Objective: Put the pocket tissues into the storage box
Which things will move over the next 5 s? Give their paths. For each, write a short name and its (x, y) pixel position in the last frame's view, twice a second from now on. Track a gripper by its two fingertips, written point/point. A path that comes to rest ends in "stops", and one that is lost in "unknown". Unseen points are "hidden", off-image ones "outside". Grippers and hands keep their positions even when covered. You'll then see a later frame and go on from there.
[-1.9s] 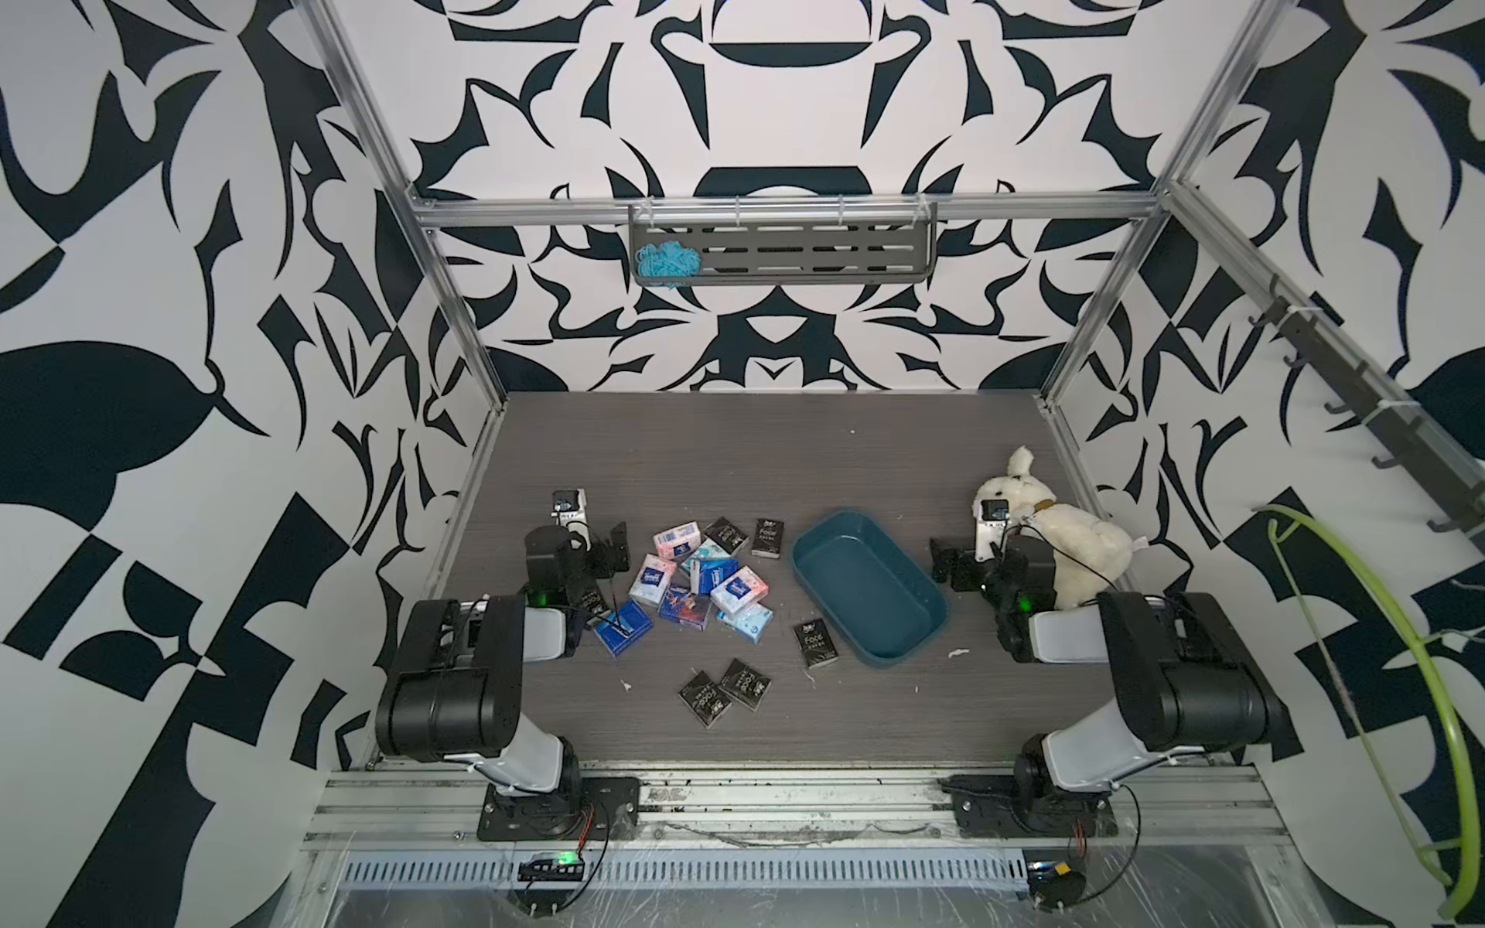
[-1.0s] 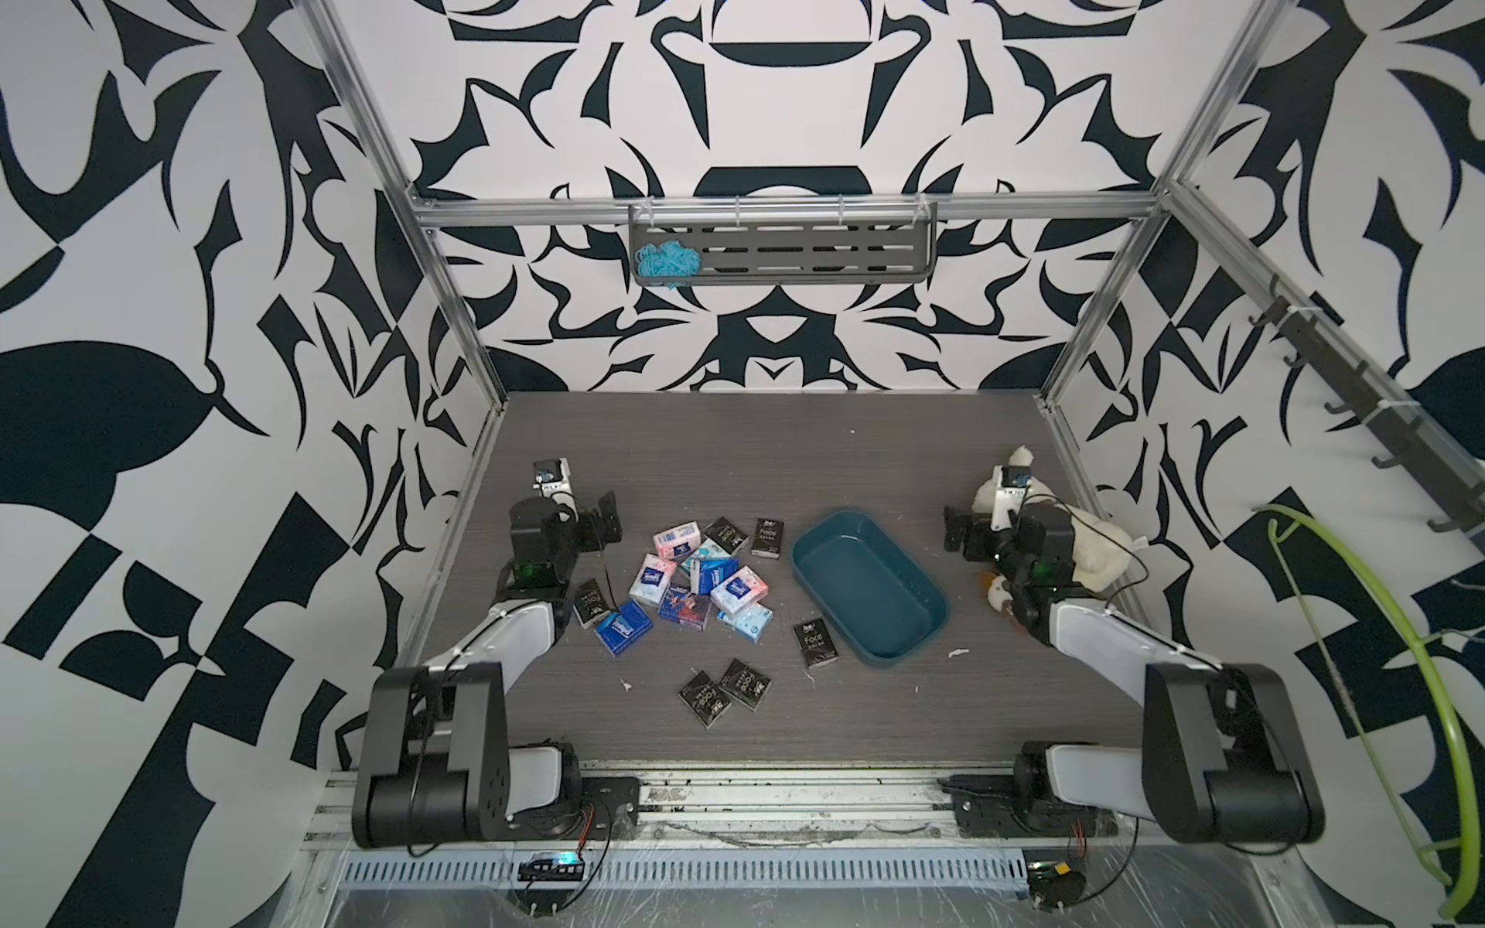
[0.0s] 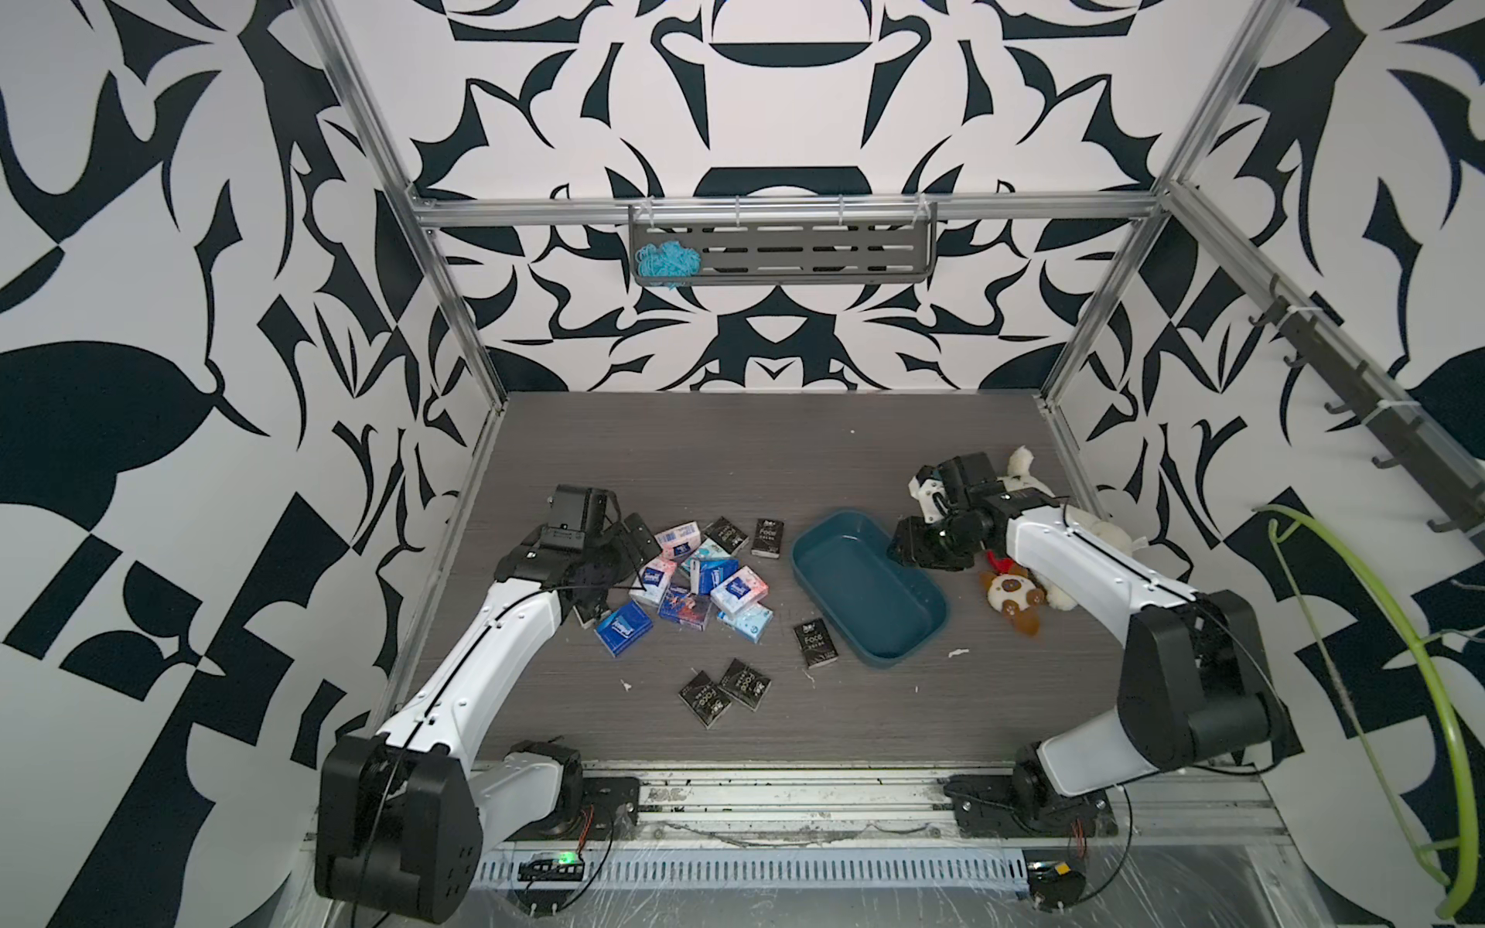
pink tissue pack: (738, 589) (738, 589) (738, 589) (738, 589) (738, 589) (725, 585) (713, 577) (730, 567) (784, 559) (856, 553) (861, 560)
robot's left gripper: (607, 577)/(654, 540) (616, 570)/(664, 534) (618, 580)/(663, 542) (625, 578)/(670, 538) (619, 584)/(665, 544) (612, 606)/(658, 565) (605, 615)/(650, 572) (608, 624)/(653, 580) (634, 611)/(680, 571) (675, 579)/(723, 547) (689, 577)/(738, 548)
robot's right gripper: (886, 554)/(911, 558) (889, 562)/(898, 562) (916, 580)/(927, 581) (844, 585)/(859, 584) (772, 582)/(802, 580) (726, 594)/(755, 601) (721, 584)/(725, 585) (737, 571)/(737, 571) (786, 556)/(786, 556) (876, 550)/(876, 550) (875, 567)/(875, 567)

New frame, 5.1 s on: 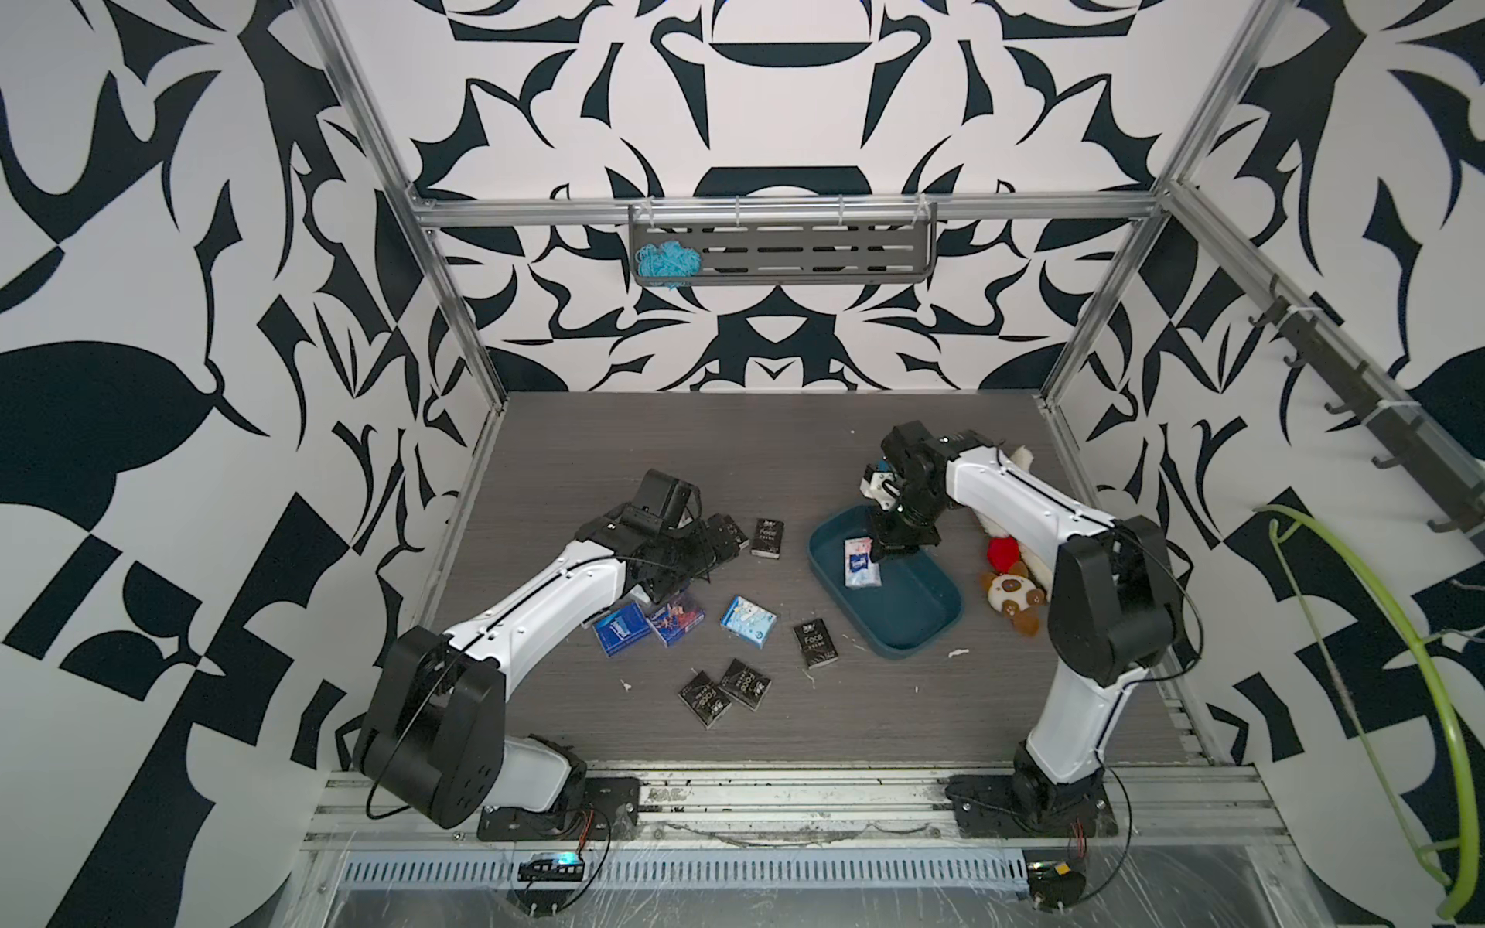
teal storage box: (884, 580) (879, 578) (871, 576) (868, 572) stops
pink tissue pack: (861, 561) (831, 557) (829, 557) (828, 555) (822, 545) (827, 543) hidden (828, 543) stops
light blue tissue pack: (747, 619) (747, 619) (747, 619) (747, 619) (747, 619) (747, 619) (747, 619) (748, 620) (749, 622) (747, 619) (807, 548)
robot's left gripper: (689, 577)/(738, 547) (679, 576)/(729, 546) (673, 583)/(723, 553) (669, 586)/(719, 555) (655, 596)/(706, 563) (657, 599)/(707, 566) (638, 633)/(689, 595) (603, 630)/(651, 589) (618, 621)/(665, 584) (619, 624)/(664, 585) (634, 602)/(678, 565)
robot's right gripper: (870, 560)/(870, 560) (840, 551)/(840, 551) (840, 534)/(859, 527) (876, 547)/(906, 539) (888, 545)/(893, 544) (894, 556)/(918, 556) (788, 601)/(820, 583) (723, 638)/(757, 609) (725, 632)/(753, 602) (732, 623)/(747, 609) (784, 540)/(803, 535)

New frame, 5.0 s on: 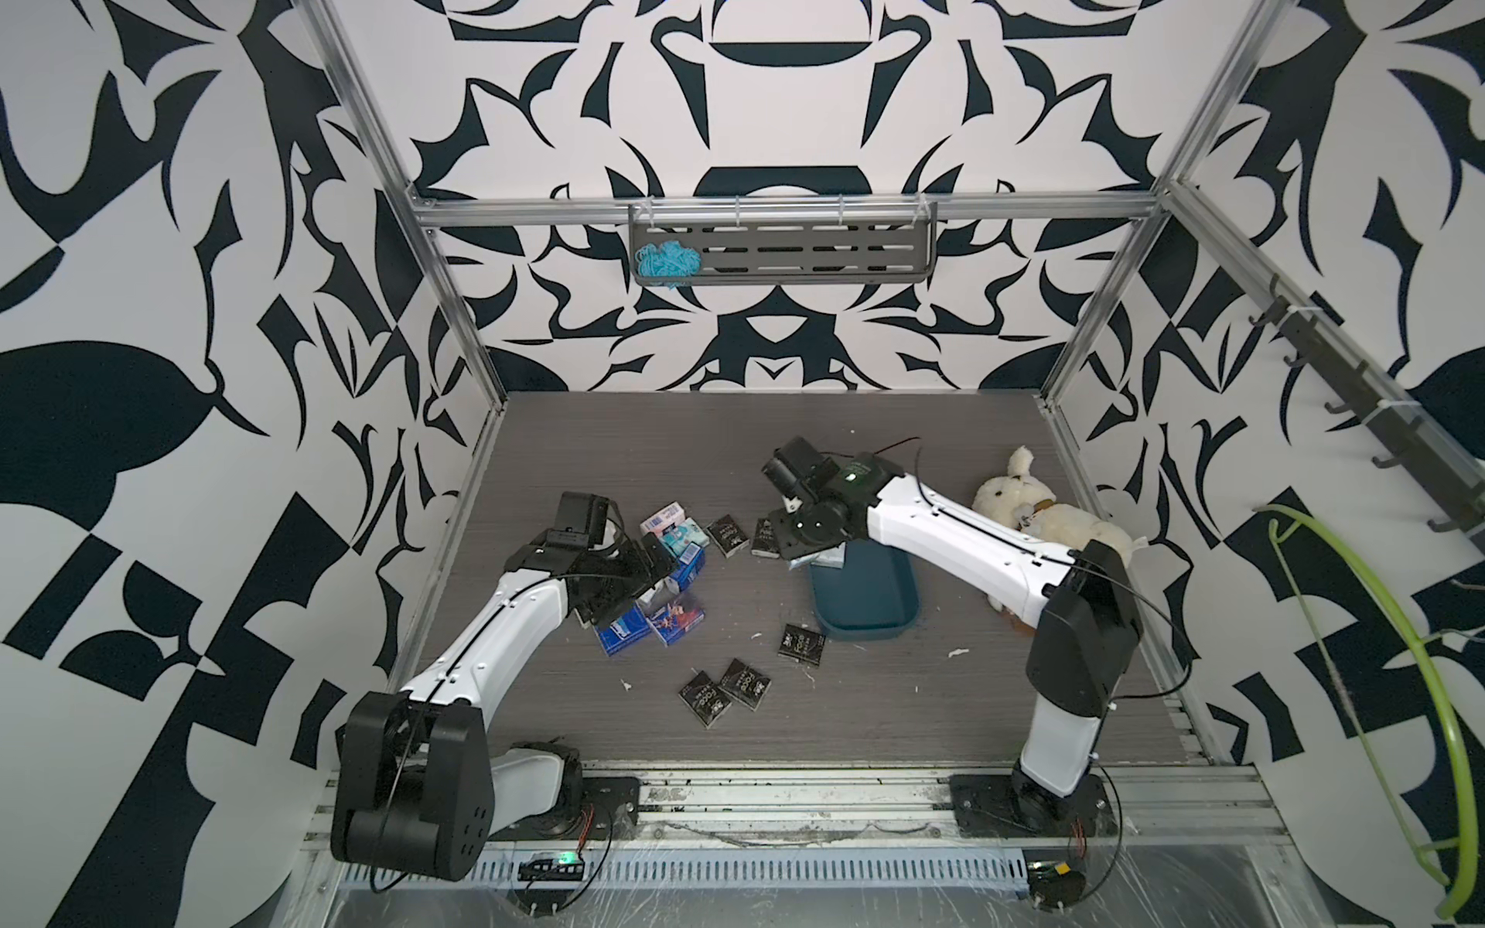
light blue tissue pack: (807, 548) (869, 539) (865, 542) (858, 539) (854, 540) (854, 541) (854, 541) (854, 541) (854, 541) hidden (856, 541)
dark blue tissue pack: (687, 566) (687, 566) (687, 566) (687, 566) (687, 566) (687, 566) hidden (680, 571) (698, 578) (749, 569) (813, 536)
robot's left gripper: (634, 602)/(678, 565) (652, 602)/(696, 566) (649, 596)/(693, 558) (645, 597)/(691, 560) (646, 598)/(692, 562) (626, 618)/(674, 582) (597, 616)/(642, 574) (597, 620)/(640, 577) (603, 627)/(644, 583) (625, 628)/(666, 585) (663, 602)/(710, 569)
robot's right gripper: (784, 540)/(803, 535) (853, 537)/(871, 535) (854, 536)/(871, 534) (838, 534)/(865, 532) (827, 524)/(864, 521) (724, 594)/(760, 579) (672, 577)/(710, 576) (659, 554)/(697, 566) (689, 565)/(699, 568) (744, 558)/(754, 559) (821, 531)/(831, 531)

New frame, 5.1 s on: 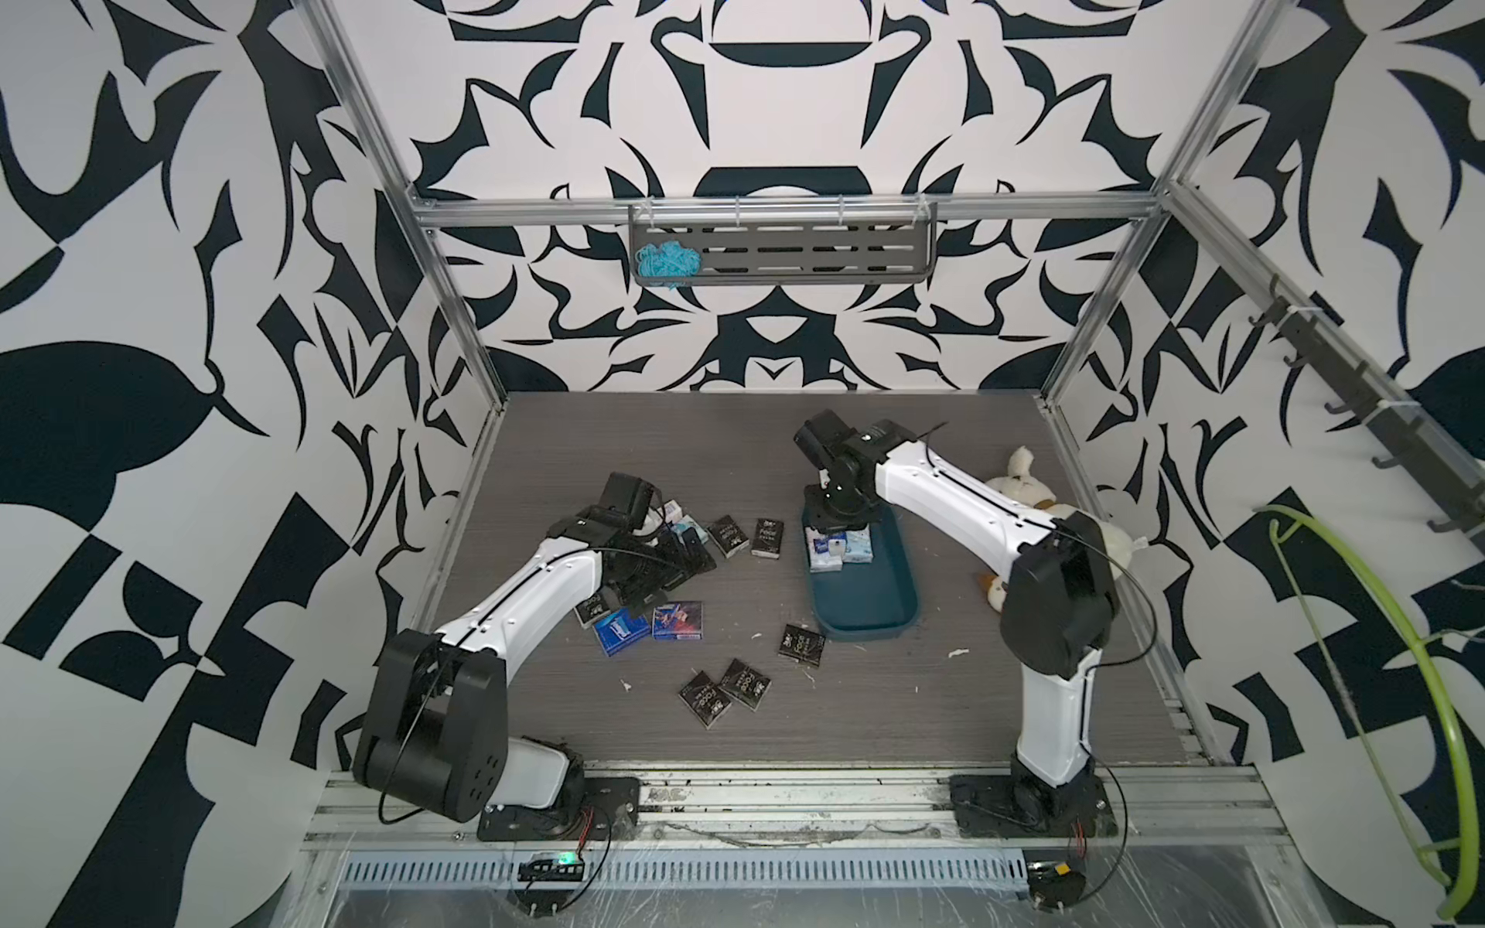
red and purple tissue pack: (675, 619) (675, 619) (675, 619) (675, 619) (675, 619) (675, 619) hidden hidden hidden (746, 574) (839, 534)
robot's left gripper: (667, 597)/(714, 565) (662, 591)/(711, 560) (658, 591)/(707, 559) (644, 602)/(694, 569) (582, 618)/(623, 570) (581, 615)/(621, 567) (582, 617)/(621, 568) (585, 619)/(622, 569) (589, 620)/(626, 569) (608, 608)/(643, 559) (660, 609)/(705, 571)
robot's right gripper: (823, 524)/(834, 523) (827, 527)/(841, 522) (801, 522)/(825, 519) (725, 570)/(756, 561) (645, 626)/(687, 598) (648, 631)/(682, 595) (667, 649)/(698, 612) (680, 639)/(696, 619) (692, 627)/(703, 615) (733, 582)/(747, 573) (839, 525)/(854, 525)

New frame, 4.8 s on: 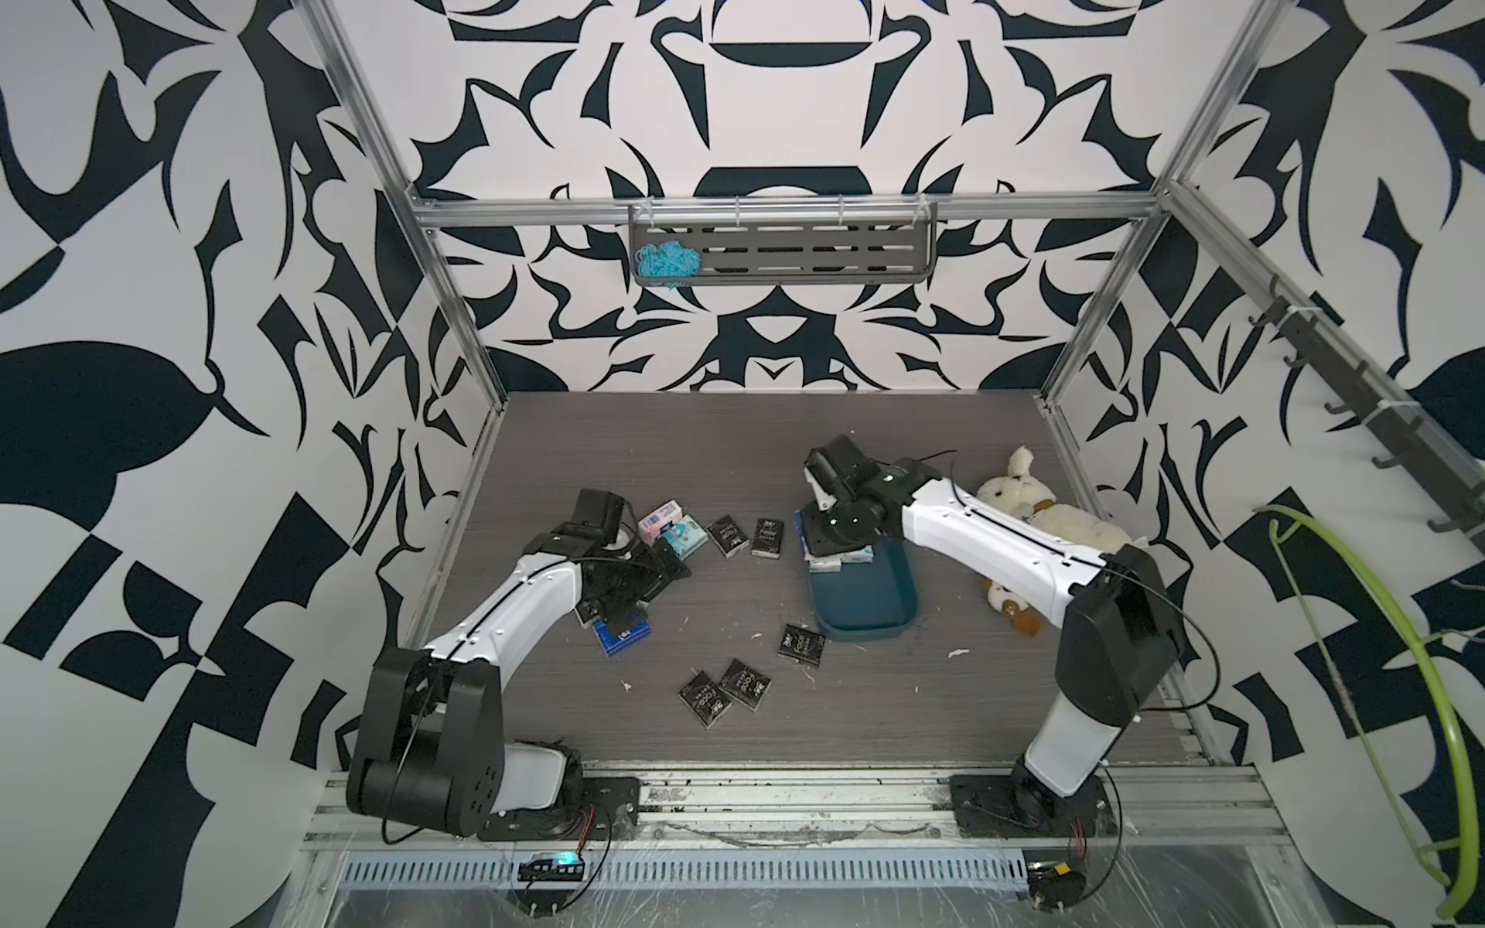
red and purple tissue pack: (828, 538) (861, 527) (853, 531) (850, 531) (847, 529) (847, 529) (847, 529) (847, 529) (847, 529) (847, 529) hidden
dark blue tissue pack: (622, 626) (622, 626) (622, 626) (622, 626) (622, 626) (624, 628) (632, 636) (637, 640) (645, 640) (702, 627) (814, 598)
robot's left gripper: (647, 613)/(690, 573) (660, 606)/(705, 569) (656, 605)/(701, 568) (636, 609)/(686, 574) (589, 612)/(639, 574) (606, 614)/(651, 576) (621, 650)/(663, 606) (609, 661)/(659, 620) (623, 649)/(666, 631) (653, 641)/(676, 632) (790, 598)/(817, 594)
robot's right gripper: (808, 540)/(823, 538) (852, 529)/(867, 528) (839, 532)/(854, 530) (830, 521)/(867, 520) (837, 550)/(893, 562) (854, 548)/(907, 565) (846, 559)/(900, 575) (840, 544)/(889, 559) (846, 553)/(891, 566) (856, 558)/(906, 569) (889, 558)/(944, 574)

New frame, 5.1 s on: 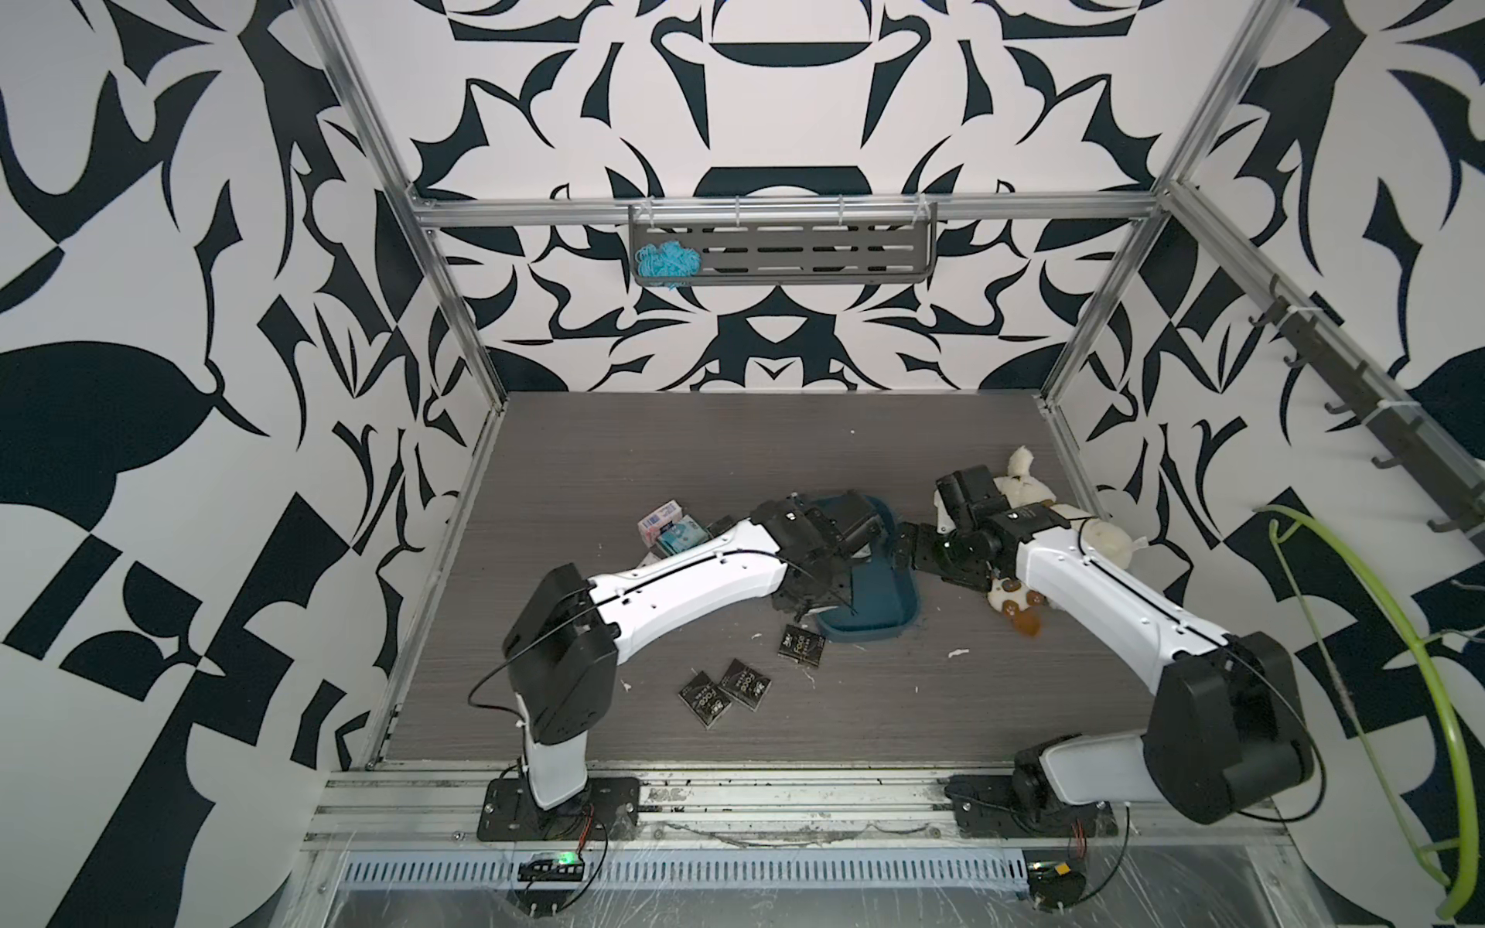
robot's left gripper: (803, 594)/(830, 590) (837, 582)/(865, 579) (821, 592)/(859, 591) (801, 579)/(850, 578) (717, 556)/(773, 555) (636, 554)/(691, 551) (639, 569)/(691, 573) (636, 571)/(689, 573) (636, 576)/(687, 581) (643, 589)/(690, 585) (626, 595)/(680, 590)
robot's right gripper: (890, 556)/(945, 573) (894, 553)/(950, 569) (895, 555)/(951, 571) (894, 564)/(942, 575) (878, 577)/(922, 588) (859, 582)/(906, 596) (857, 582)/(904, 596) (856, 570)/(903, 585) (860, 569)/(908, 583) stops

